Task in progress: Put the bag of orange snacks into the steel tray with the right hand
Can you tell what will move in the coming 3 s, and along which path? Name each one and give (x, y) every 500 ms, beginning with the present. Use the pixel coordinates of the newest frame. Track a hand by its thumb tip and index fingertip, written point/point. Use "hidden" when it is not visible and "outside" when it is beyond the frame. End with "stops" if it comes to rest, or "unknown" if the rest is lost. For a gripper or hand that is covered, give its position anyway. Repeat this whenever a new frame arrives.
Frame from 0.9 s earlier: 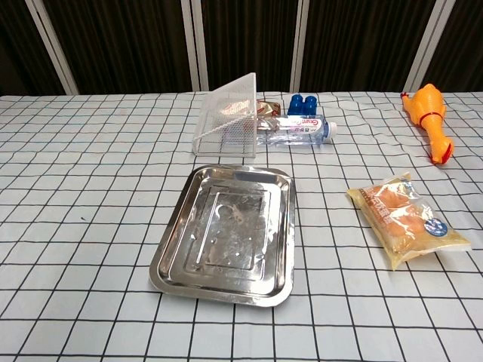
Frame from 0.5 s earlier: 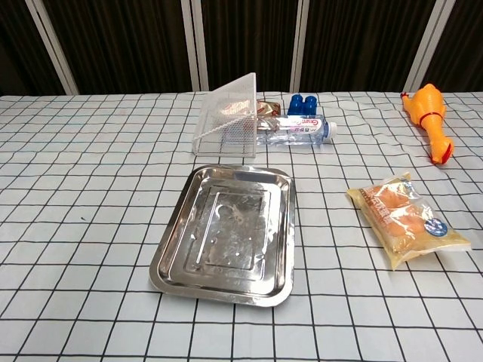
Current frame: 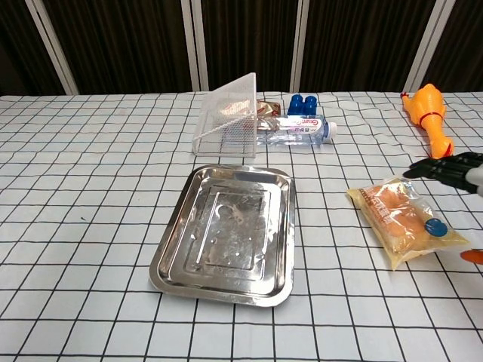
bag of orange snacks: (404, 219) (404, 219) (401, 226) (373, 211) (297, 196) (242, 206) (235, 211)
right robot hand: (461, 255)/(404, 175) (424, 254)/(373, 185) (414, 254)/(375, 204) (383, 234)/(348, 192) (303, 216)/(272, 174) (248, 215)/(212, 152) (303, 199)/(263, 118)

